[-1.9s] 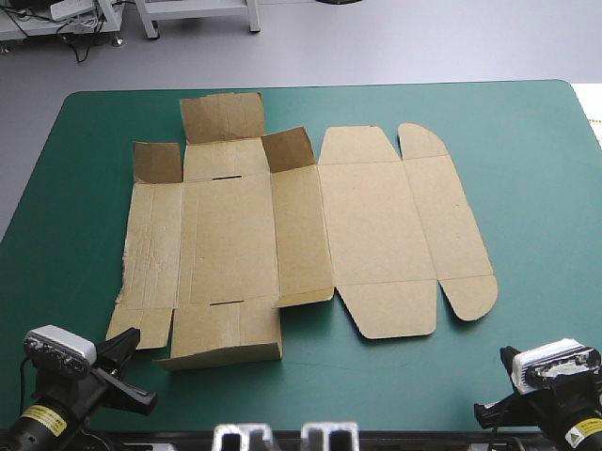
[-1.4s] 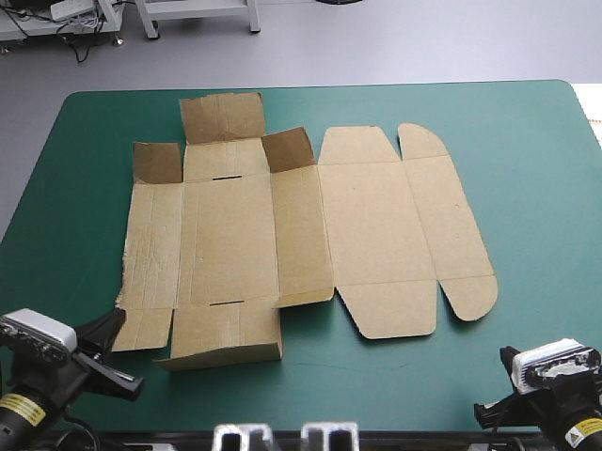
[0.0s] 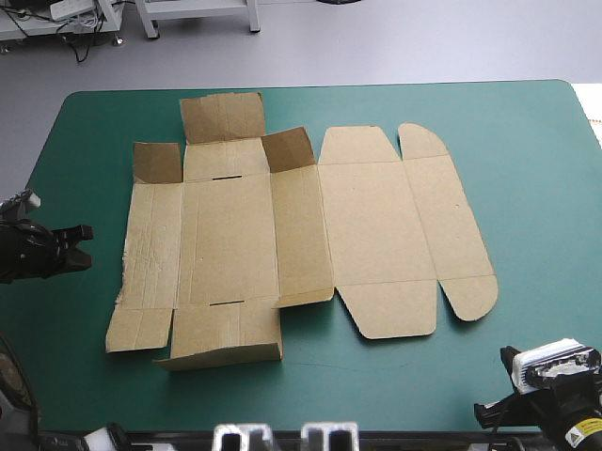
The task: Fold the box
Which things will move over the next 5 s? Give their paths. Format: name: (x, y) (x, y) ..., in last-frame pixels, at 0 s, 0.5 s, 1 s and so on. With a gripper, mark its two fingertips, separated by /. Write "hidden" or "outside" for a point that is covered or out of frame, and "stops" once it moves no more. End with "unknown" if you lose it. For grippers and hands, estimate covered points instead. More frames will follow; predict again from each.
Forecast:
brown cardboard box: (292, 233) (292, 233) (292, 233) (292, 233) (293, 232) (301, 230) (304, 232) (315, 224) (328, 224) (329, 285) (320, 288)
left gripper: (90, 231)/(89, 261) (122, 247)/(124, 279) (145, 273)/(130, 284) (149, 268)/(136, 278) (152, 262)/(142, 273) (171, 257)/(166, 263) (174, 267)/(171, 271) (180, 237)/(176, 242) (196, 197)/(191, 202) (245, 174)/(243, 179) (251, 176)/(249, 181)
right gripper: (477, 411)/(504, 350) (477, 411)/(505, 350) (477, 411)/(505, 350) (477, 411)/(505, 350) (477, 411)/(505, 350) (477, 411)/(505, 350) (477, 411)/(505, 350) (477, 411)/(505, 350) (477, 411)/(505, 350) (477, 411)/(505, 350) (486, 385)/(515, 326)

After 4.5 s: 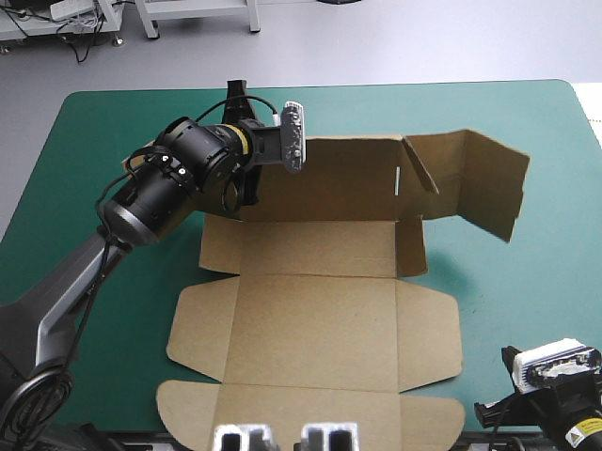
brown cardboard box: (329, 287) (320, 288) (310, 289) (307, 290) (307, 290) (306, 290) (300, 291) (296, 292) stops
left gripper: (246, 174)/(245, 179) (251, 176)/(249, 181) (256, 179)/(254, 184) stops
right gripper: (477, 411)/(505, 350) (486, 385)/(516, 325) (495, 357)/(525, 298) (481, 189)/(500, 154) (440, 116)/(455, 115) (422, 129)/(435, 141) (422, 164)/(433, 174) (427, 189)/(437, 196) (417, 224)/(426, 225) (414, 248)/(419, 237) (405, 254)/(412, 236)

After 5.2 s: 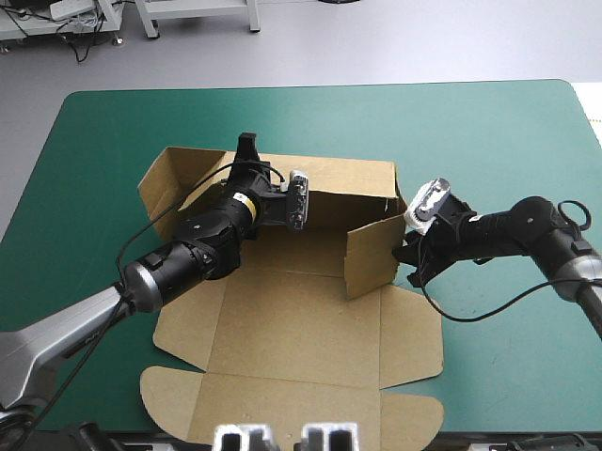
brown cardboard box: (292, 292) (295, 290) (298, 287) (300, 286) (306, 289) (312, 292) (315, 293) (318, 296) (328, 303) (337, 306) (340, 302)
left gripper: (256, 182)/(253, 188) (254, 182)/(251, 188) (254, 181)/(251, 188) (261, 182)/(258, 193) (289, 189)/(286, 217) (317, 195)/(313, 240) (301, 165)/(314, 228) (204, 111)/(241, 164) (129, 122)/(149, 140) (127, 150)/(127, 156) (132, 154)/(132, 160)
right gripper: (395, 253)/(405, 238) (384, 236)/(397, 238) (382, 221)/(396, 229) (385, 211)/(400, 217) (387, 209)/(402, 215) (388, 208)/(404, 213) (389, 207)/(404, 212) (393, 207)/(407, 213) (403, 213)/(416, 216) (410, 202)/(425, 202) (408, 159)/(428, 162)

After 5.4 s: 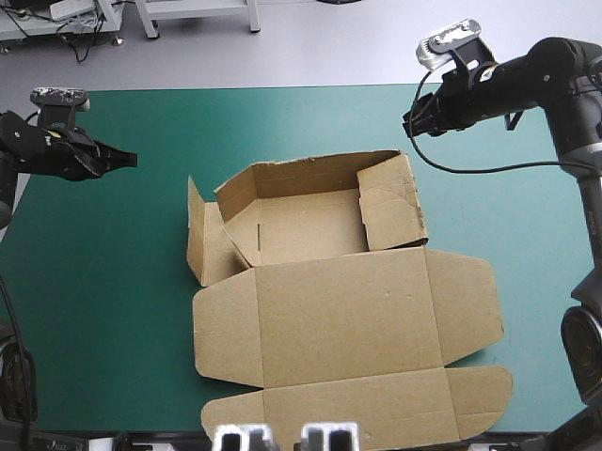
brown cardboard box: (342, 299) (342, 299) (342, 299) (342, 298) (349, 285) (339, 226) (330, 173) (339, 165) (342, 163) (344, 161) (348, 160)
left gripper: (135, 157)/(135, 163) (137, 161)/(137, 167) (138, 163)/(138, 168) (140, 161)/(140, 166) (135, 138)/(123, 154) (145, 128)/(139, 140) (158, 118)/(157, 127) (181, 104)/(181, 111) (189, 100)/(189, 107) (202, 96)/(202, 103) (214, 93)/(214, 99)
right gripper: (406, 125)/(431, 131) (404, 154)/(425, 164) (403, 188)/(421, 193) (402, 206)/(420, 200) (396, 178)/(414, 174) (419, 121)/(439, 123) (440, 70)/(462, 77) (441, 64)/(463, 72) (439, 63)/(461, 70) stops

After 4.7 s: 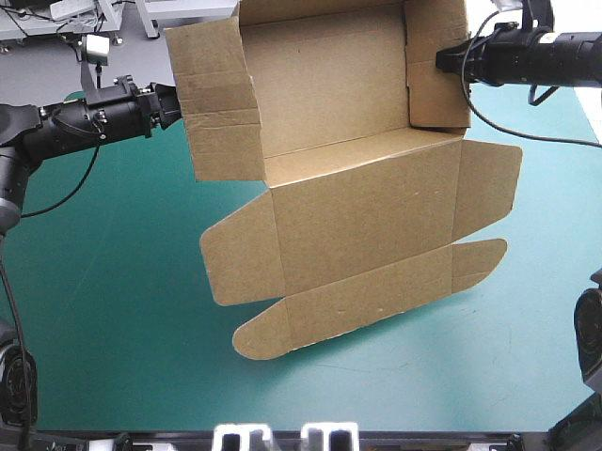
brown cardboard box: (345, 161) (351, 160) (354, 165) (343, 164) (327, 164) (320, 174) (317, 220) (309, 273) (306, 288) stops
left gripper: (211, 94)/(211, 101) (219, 93)/(219, 100) (238, 105)/(238, 112) (237, 118)/(235, 125) (230, 113)/(222, 122) (227, 115)/(219, 126) (244, 149)/(224, 156) (256, 183)/(226, 189) (253, 193)/(228, 195) (252, 199)/(229, 199) (254, 205)/(231, 202)
right gripper: (437, 59)/(459, 67) (436, 59)/(457, 66) (422, 62)/(446, 69) (414, 64)/(439, 70) (392, 68)/(417, 72) (385, 84)/(411, 88) (380, 127)/(406, 129) (378, 166)/(398, 168) (381, 193)/(397, 189) (381, 203)/(396, 197) (377, 203)/(394, 197)

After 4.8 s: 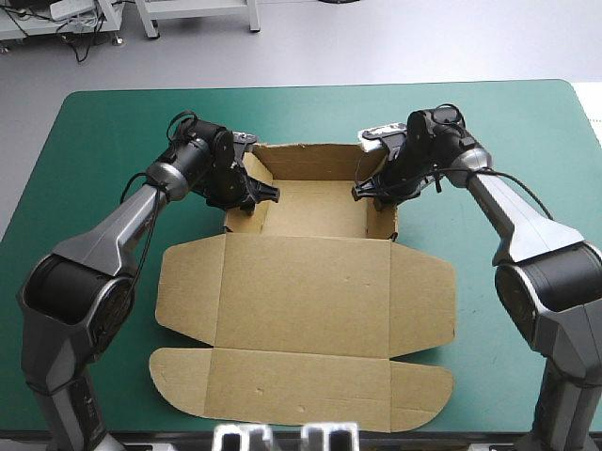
brown cardboard box: (306, 291) (307, 290) (311, 287) (314, 286) (318, 288) (321, 291) (365, 281) (426, 266) (487, 252) (492, 248) (492, 247)
left gripper: (251, 210)/(231, 207) (260, 196)/(231, 193) (255, 142)/(224, 143) (233, 132)/(207, 142) (180, 202)/(174, 227) (127, 273)/(140, 312) (109, 292)/(130, 335) (106, 290)/(128, 333) (102, 289)/(126, 331) (97, 287)/(123, 331) (96, 283)/(122, 331)
right gripper: (378, 207)/(394, 200) (375, 196)/(395, 189) (371, 152)/(395, 154) (370, 134)/(396, 140) (377, 165)/(397, 165) (384, 195)/(399, 190) (434, 200)/(450, 194) (502, 194)/(519, 189) (569, 188)/(589, 184) (588, 163)/(599, 161) outside

